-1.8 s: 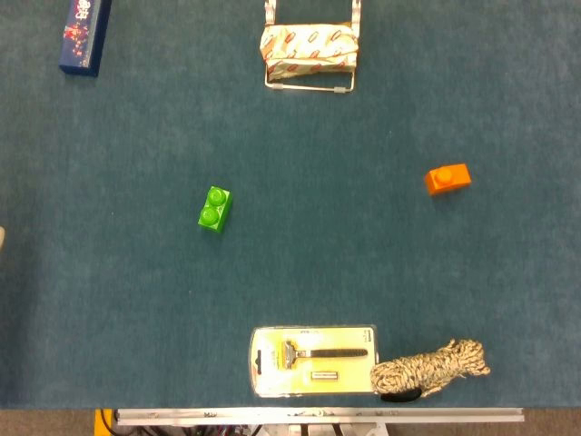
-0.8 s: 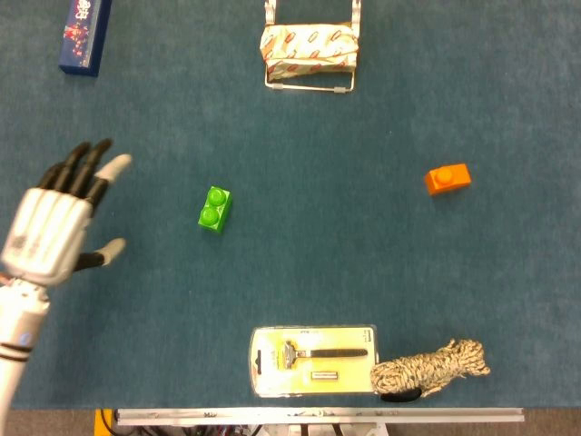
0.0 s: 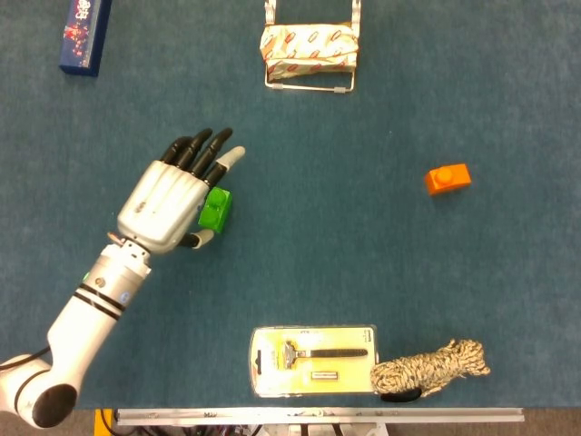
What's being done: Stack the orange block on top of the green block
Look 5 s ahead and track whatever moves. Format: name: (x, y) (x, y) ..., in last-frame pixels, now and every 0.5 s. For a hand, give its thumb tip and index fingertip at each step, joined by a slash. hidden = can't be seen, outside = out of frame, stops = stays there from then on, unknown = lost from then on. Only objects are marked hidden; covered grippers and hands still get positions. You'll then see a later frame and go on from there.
green block: (215, 209) (215, 209) (215, 209) (215, 209) (210, 207) (200, 206) (195, 205) (195, 205) (197, 206) (212, 205) (246, 194)
left robot hand: (211, 233)/(242, 150) (233, 238)/(267, 156) (234, 233)/(265, 153) (232, 229)/(260, 149) (214, 225)/(238, 145) (191, 219)/(211, 137) (190, 220)/(204, 163) (195, 219)/(200, 186) (197, 219)/(200, 192) (212, 218)/(215, 191) (246, 209)/(249, 181)

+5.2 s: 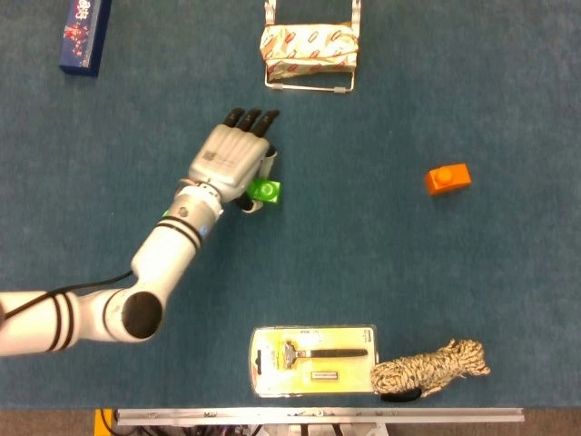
green block: (259, 189) (293, 180) (307, 183) stops
left robot hand: (260, 203)/(262, 176) (294, 193)/(297, 168) (308, 195)/(310, 170) (313, 197)/(321, 166) (311, 203)/(336, 141) (250, 214)/(281, 145) (159, 234)/(184, 161) (51, 253)/(56, 177) (13, 249)/(5, 175) outside outside
right robot hand: outside outside outside outside outside outside outside outside (529, 178)/(517, 116) (434, 171)/(406, 101) (396, 188)/(355, 113)

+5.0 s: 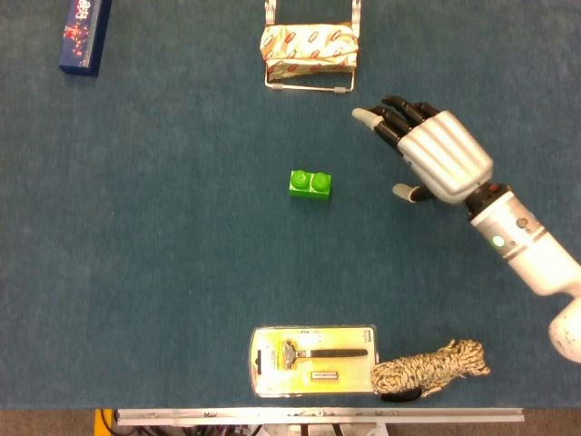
green block: (310, 184) (310, 184) (310, 184) (310, 184) (310, 184) (310, 184) (310, 184) (308, 180) (305, 174) stops
right robot hand: (396, 188)/(355, 113) (383, 200)/(334, 126) (375, 202)/(320, 133) (358, 204)/(300, 140) (343, 203)/(284, 142) (333, 205)/(274, 146) (327, 202)/(267, 144) (324, 191)/(265, 130) (322, 180)/(264, 116) (323, 176)/(266, 112) (359, 181)/(303, 114)

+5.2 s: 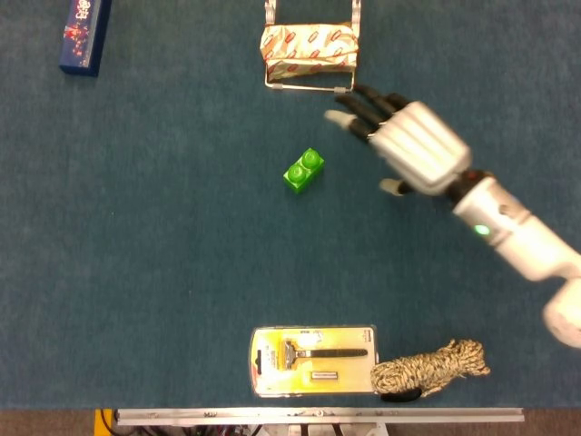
orange block: hidden (448, 179) (448, 179) (448, 179) (448, 179) (448, 179) (446, 179) (437, 171) (411, 155) (376, 141) (350, 135)
right robot hand: (383, 184)/(328, 114) (488, 188)/(460, 123) (496, 196)/(473, 136) (485, 199)/(465, 148) (470, 199)/(452, 155) (459, 193)/(446, 159) (453, 190)/(444, 163) (445, 182)/(435, 157) (421, 167)/(407, 140) (387, 151)/(370, 126) (362, 143)/(342, 122)

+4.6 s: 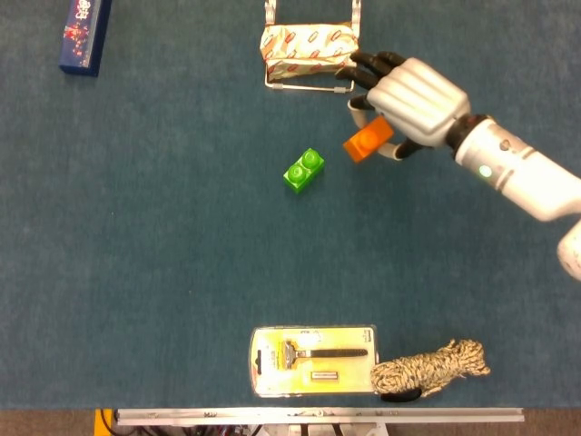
orange block: (369, 139) (346, 134) (327, 138) (315, 148) (303, 158) (303, 161) stops
right robot hand: (380, 149)/(362, 124) (357, 142)/(337, 122) (338, 145)/(318, 125) (325, 153)/(305, 135) (313, 163)/(292, 146) (314, 165)/(292, 149) (314, 167)/(293, 152) (315, 168)/(295, 153) (321, 171)/(276, 141) (345, 168)/(279, 122) (375, 161)/(313, 113)

